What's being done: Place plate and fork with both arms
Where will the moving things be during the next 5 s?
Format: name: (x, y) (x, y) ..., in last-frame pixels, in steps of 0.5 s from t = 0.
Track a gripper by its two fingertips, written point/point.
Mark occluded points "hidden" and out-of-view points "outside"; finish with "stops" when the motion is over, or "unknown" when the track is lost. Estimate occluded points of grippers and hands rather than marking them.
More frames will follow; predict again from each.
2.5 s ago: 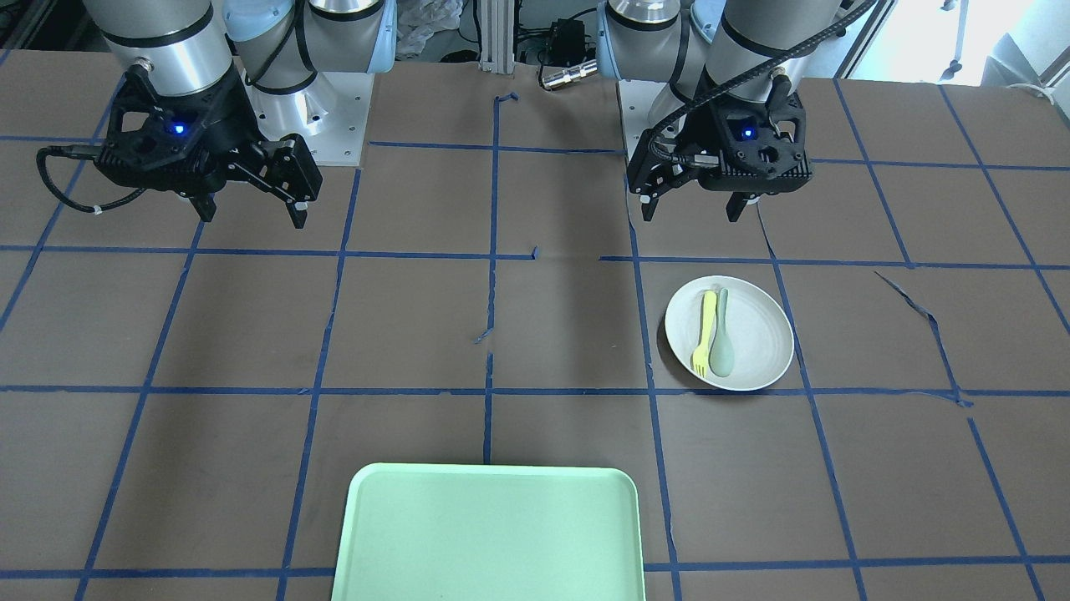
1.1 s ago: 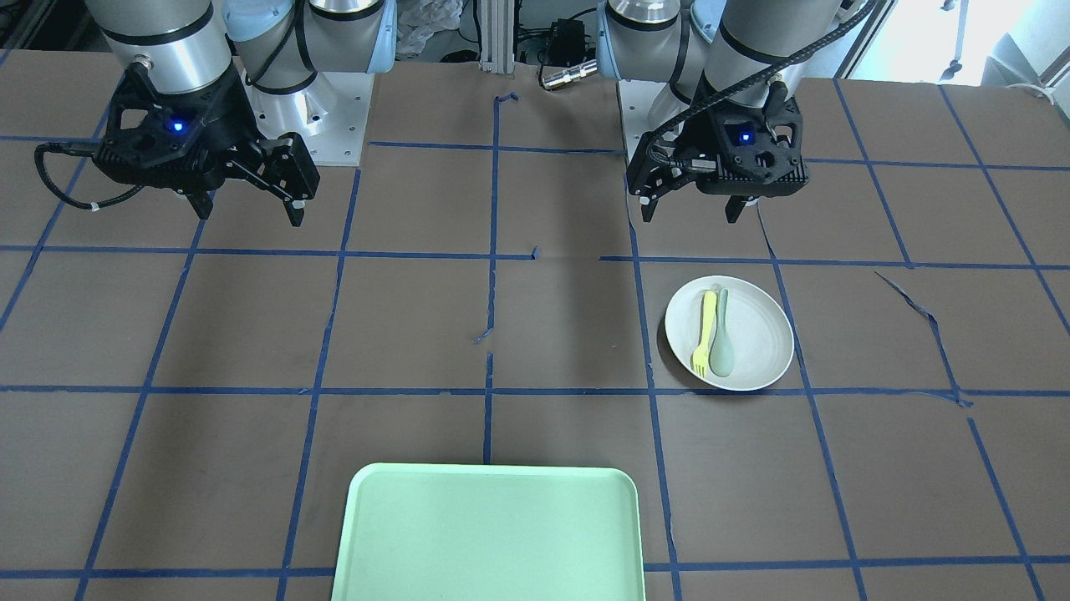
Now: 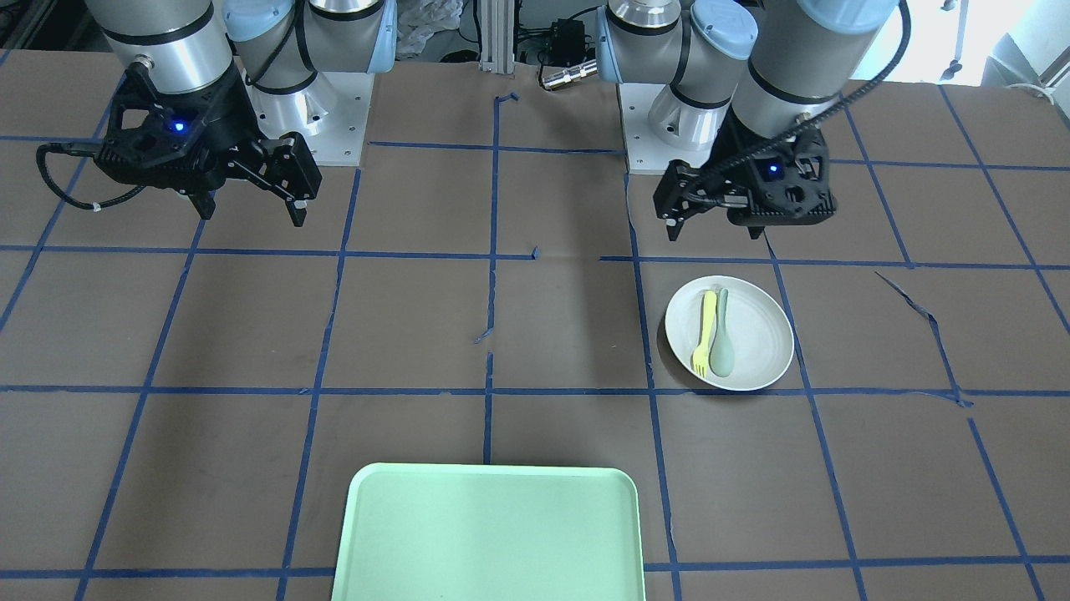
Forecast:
white round plate: (729, 332) (729, 332) (729, 332) (729, 332) (725, 339) (685, 378) (622, 437) (572, 486) (539, 523) (507, 561) (488, 583)
yellow fork: (704, 332) (704, 332) (704, 332) (704, 332) (701, 339) (661, 379) (596, 439) (546, 489) (517, 525) (487, 561) (470, 583)
pale green spoon: (722, 334) (722, 334) (722, 334) (722, 334) (720, 339) (681, 375) (618, 430) (569, 478) (538, 515) (507, 552) (488, 574)
robot's left gripper: (748, 233)/(674, 234) (833, 281)/(771, 280) (824, 318)/(776, 316) (806, 331)/(773, 329) (787, 335)/(784, 335) (760, 357)/(758, 357) (698, 401)/(696, 401) (634, 498)/(632, 498) (581, 569)/(578, 569) (563, 573)/(560, 574) (610, 539)/(566, 546)

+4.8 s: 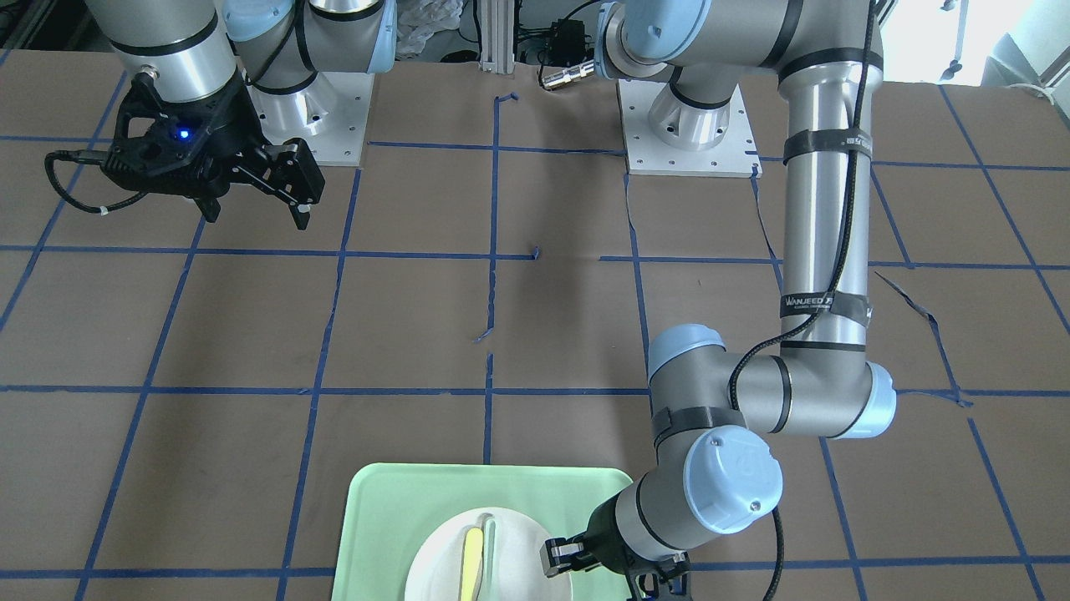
robot's left gripper: (577, 563)/(552, 568) (680, 463)/(614, 466) (744, 311)/(668, 311) (747, 246)/(669, 244) stops
robot's right gripper: (302, 225)/(220, 218) (302, 226)/(219, 219) (302, 225)/(219, 218) (299, 225)/(216, 217) (309, 259)/(226, 253) (387, 435)/(303, 434) (452, 553)/(378, 550) (475, 577)/(429, 573) (479, 582)/(444, 578) (477, 585)/(449, 581) (477, 587)/(450, 584)

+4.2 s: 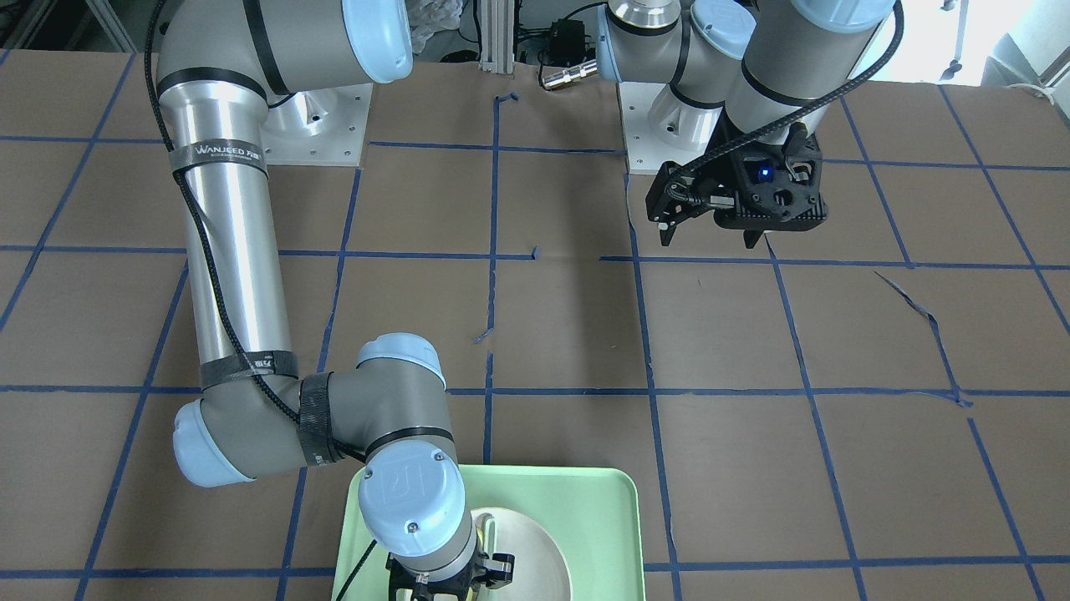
yellow fork: (470, 583) (470, 583) (470, 583) (461, 581) (451, 579) (421, 569) (379, 555) stops
robot's right gripper: (477, 583)/(448, 580) (477, 587)/(450, 583) (477, 587)/(451, 584) (471, 586)/(457, 584) (465, 582)/(453, 580) (409, 556)/(396, 555) (385, 551)/(373, 551) (390, 555)/(378, 555) (394, 549)/(366, 551) (361, 479)/(282, 484) (333, 302)/(252, 301)

